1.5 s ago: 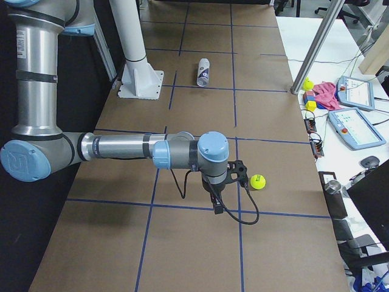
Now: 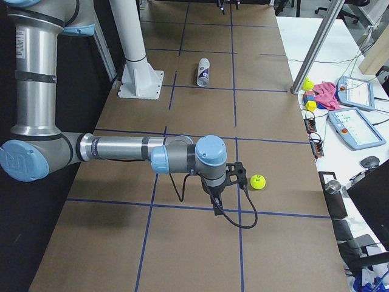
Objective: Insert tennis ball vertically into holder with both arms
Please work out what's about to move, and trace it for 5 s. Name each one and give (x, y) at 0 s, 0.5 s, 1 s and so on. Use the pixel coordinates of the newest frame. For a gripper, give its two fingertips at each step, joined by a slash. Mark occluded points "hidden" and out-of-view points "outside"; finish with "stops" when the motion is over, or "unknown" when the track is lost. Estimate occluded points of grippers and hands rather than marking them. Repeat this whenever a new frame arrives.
robot's left gripper: (238, 10)/(226, 15) (228, 23)/(214, 26) (222, 35)/(208, 39) (220, 50)/(206, 54) (213, 62)/(199, 65) (210, 69)/(197, 72) (210, 74)/(197, 76) stops
robot's right gripper: (213, 189)/(218, 211) (213, 189)/(218, 211) (212, 189)/(217, 211) (209, 192)/(213, 214) (205, 195)/(209, 217) stops

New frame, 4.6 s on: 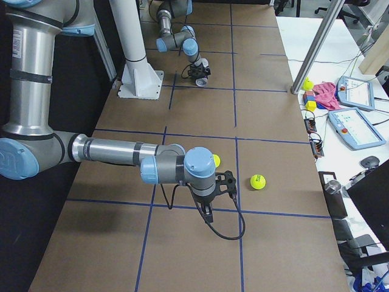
tennis ball can: (203, 72) (204, 66) (206, 60) (209, 58) (211, 61) (219, 62) (223, 66) (221, 69) (219, 70) stops
robot's left gripper: (208, 78)/(198, 80) (209, 73)/(200, 75) (215, 60)/(204, 65) (217, 52)/(206, 56) (218, 54)/(209, 55) (228, 57)/(220, 57) (232, 59)/(224, 61) (226, 66)/(218, 67) stops

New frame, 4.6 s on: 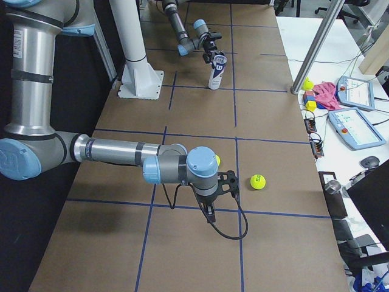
robot's right gripper: (207, 195)/(211, 218) (207, 195)/(211, 217) (207, 194)/(212, 216) (207, 194)/(212, 216) (208, 192)/(213, 214) (212, 177)/(216, 198) (215, 152)/(219, 170) (214, 151)/(217, 167) (213, 150)/(217, 165) (213, 152)/(217, 166) (211, 155)/(216, 169)

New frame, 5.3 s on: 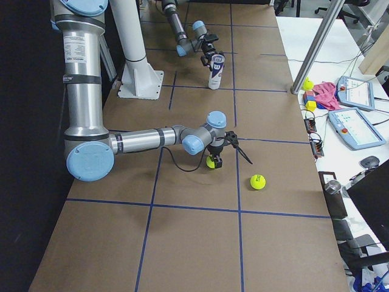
yellow tennis ball: (213, 161) (216, 141) (218, 111) (219, 75) (214, 57) (215, 52) (217, 49) (217, 50) hidden hidden hidden
robot's right gripper: (212, 155)/(217, 167) (215, 144)/(219, 154) (221, 104)/(224, 113) (221, 71)/(222, 80) (215, 53)/(215, 61) (216, 47)/(216, 54) (219, 46)/(219, 53) (219, 46)/(219, 53) (219, 44)/(219, 53) (225, 47)/(226, 57) (239, 69)/(244, 79)

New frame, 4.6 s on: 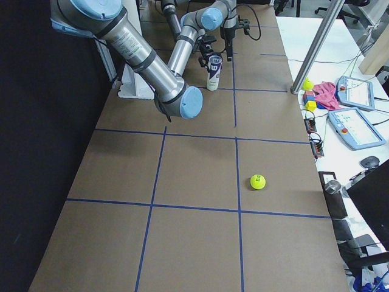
yellow tennis ball: (258, 182) (258, 182) (258, 182) (258, 182) (258, 182) (258, 182) (258, 182) (258, 182) (258, 178) (256, 146) (255, 114)
robot's right gripper: (228, 51)/(230, 62) (243, 76)/(248, 86) (251, 113)/(262, 126) (256, 155)/(269, 169) (252, 171)/(264, 185) (248, 171)/(260, 184) (249, 174)/(261, 187) (251, 177)/(264, 189) (251, 177)/(263, 190) (256, 170)/(264, 179) (259, 123)/(265, 133)

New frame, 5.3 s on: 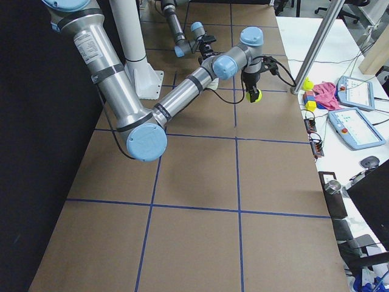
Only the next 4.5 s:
yellow tennis ball: (254, 95) (235, 61) (225, 54) (217, 49) hidden hidden hidden hidden hidden hidden
robot's left gripper: (222, 69)/(211, 72) (221, 69)/(210, 72) (221, 69)/(210, 72) (221, 69)/(210, 72) (221, 70)/(210, 72) (221, 69)/(210, 72) (221, 69)/(210, 71) (221, 65)/(210, 68) (220, 60)/(208, 63) (220, 57)/(207, 60)
robot's right gripper: (248, 93)/(253, 102) (231, 59)/(232, 67) (219, 47)/(219, 54) (214, 48)/(213, 54) (213, 46)/(212, 55) (213, 45)/(212, 54) (217, 47)/(218, 57) (220, 49)/(221, 59) (219, 52)/(221, 62) (220, 55)/(222, 66)

